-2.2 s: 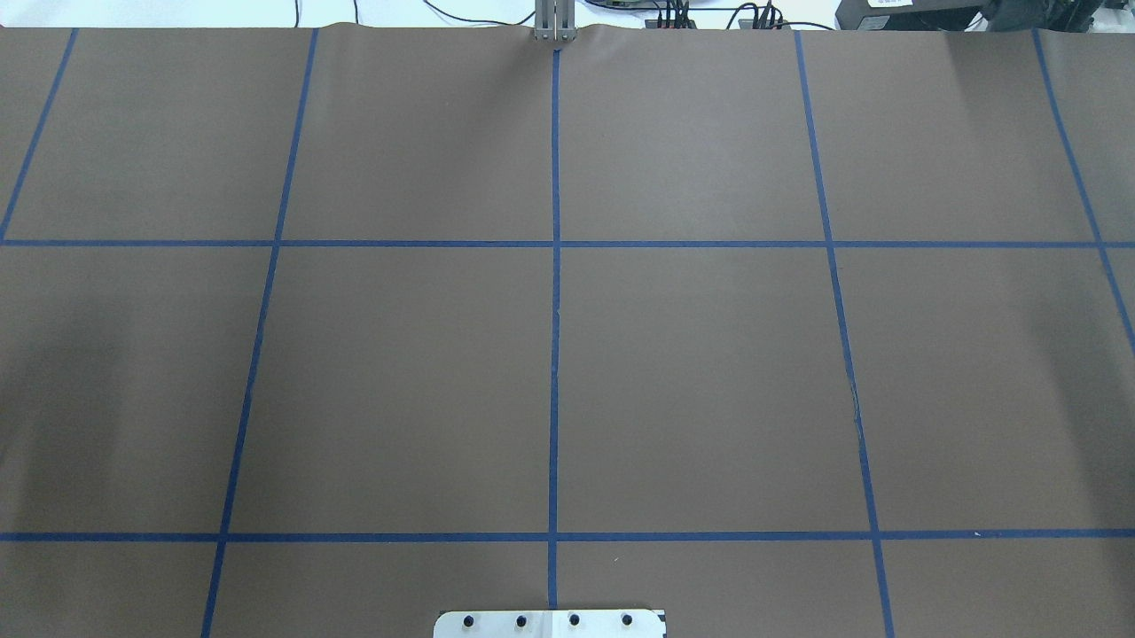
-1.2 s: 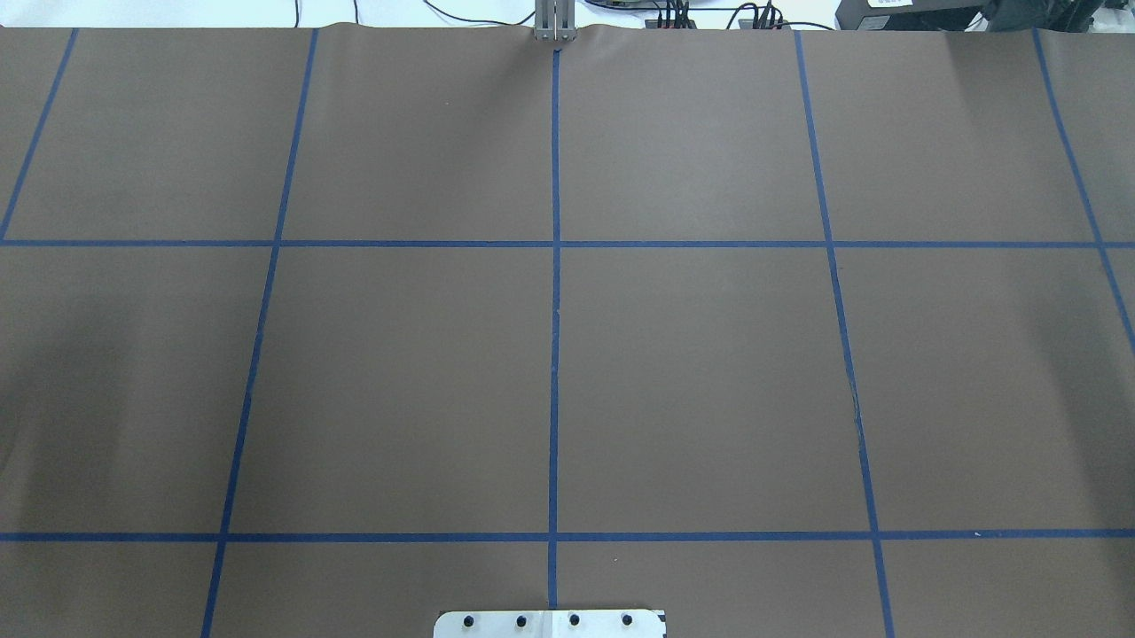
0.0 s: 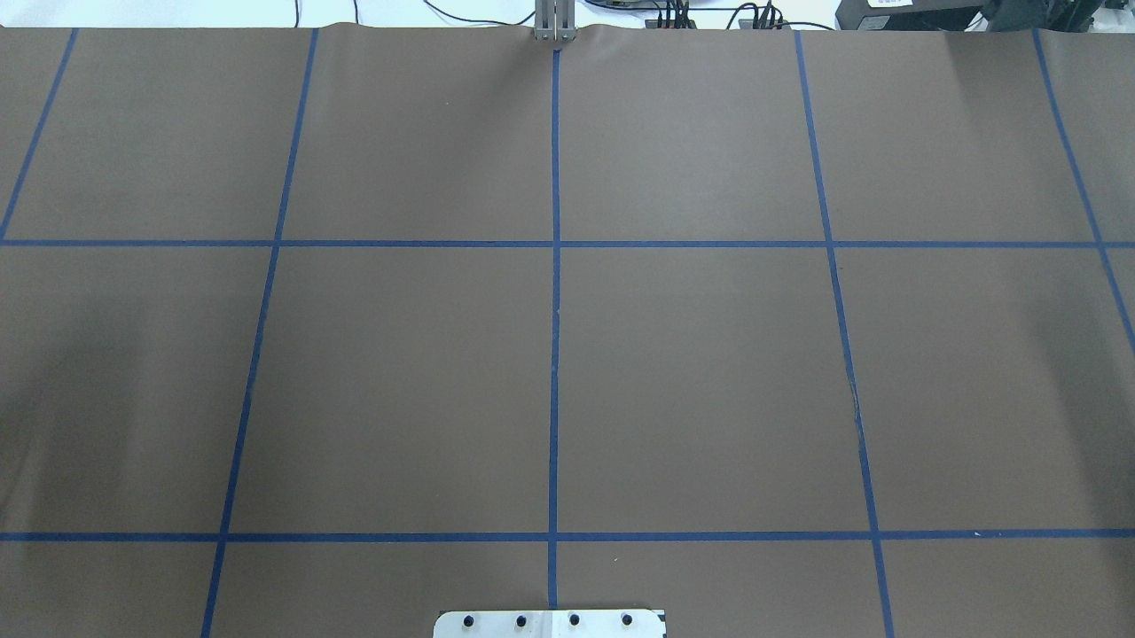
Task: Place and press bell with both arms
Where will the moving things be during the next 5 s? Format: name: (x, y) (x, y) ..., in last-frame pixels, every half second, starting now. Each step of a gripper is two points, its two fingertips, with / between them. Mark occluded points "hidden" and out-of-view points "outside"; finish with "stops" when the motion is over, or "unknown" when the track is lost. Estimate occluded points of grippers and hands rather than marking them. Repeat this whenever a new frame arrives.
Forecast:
light blue bell: hidden hidden (25, 454) (194, 385) (398, 303) (500, 311) (546, 324) stops
robot's left gripper: outside outside outside/(20, 479) (165, 344)/(221, 347) (378, 299)/(430, 296) (475, 314)/(522, 307) (521, 331)/(566, 320) (532, 334)/(577, 324) (534, 334)/(579, 324) (532, 330)/(578, 320) (527, 320)/(584, 307)

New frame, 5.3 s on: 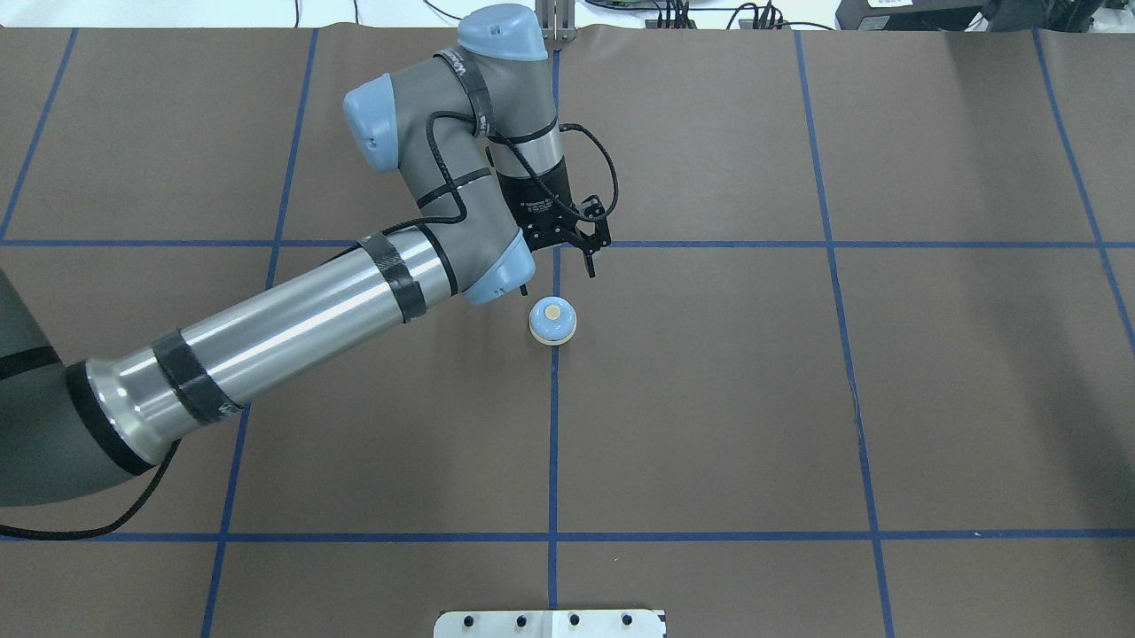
robot's left gripper: (525, 293)/(584, 278) (393, 285)/(461, 266) (179, 285)/(246, 275) (42, 301)/(106, 301) (21, 308)/(86, 308) (15, 309)/(80, 310) (14, 310)/(80, 310) (14, 311)/(79, 311) (13, 311)/(78, 311) outside/(61, 300) outside
robot's right gripper: outside (949, 220)/(1010, 210) (736, 260)/(796, 259) (632, 317)/(640, 317) (566, 310)/(566, 310) (550, 308)/(550, 308) (553, 314)/(553, 314) (550, 316)/(550, 316) (578, 304)/(578, 304) (724, 295)/(732, 296) (922, 276)/(979, 272)

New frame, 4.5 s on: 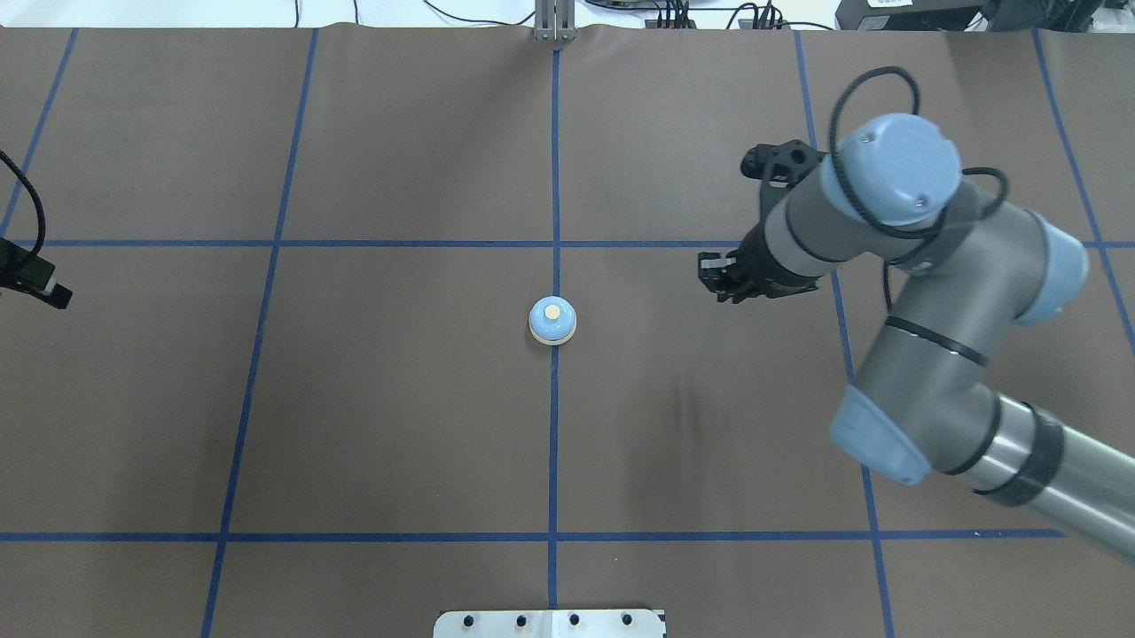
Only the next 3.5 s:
robot's left gripper: outside/(62, 301) outside outside outside outside outside outside outside
robot's right gripper: (721, 296)/(727, 296) (917, 276)/(972, 272) outside outside outside outside stops

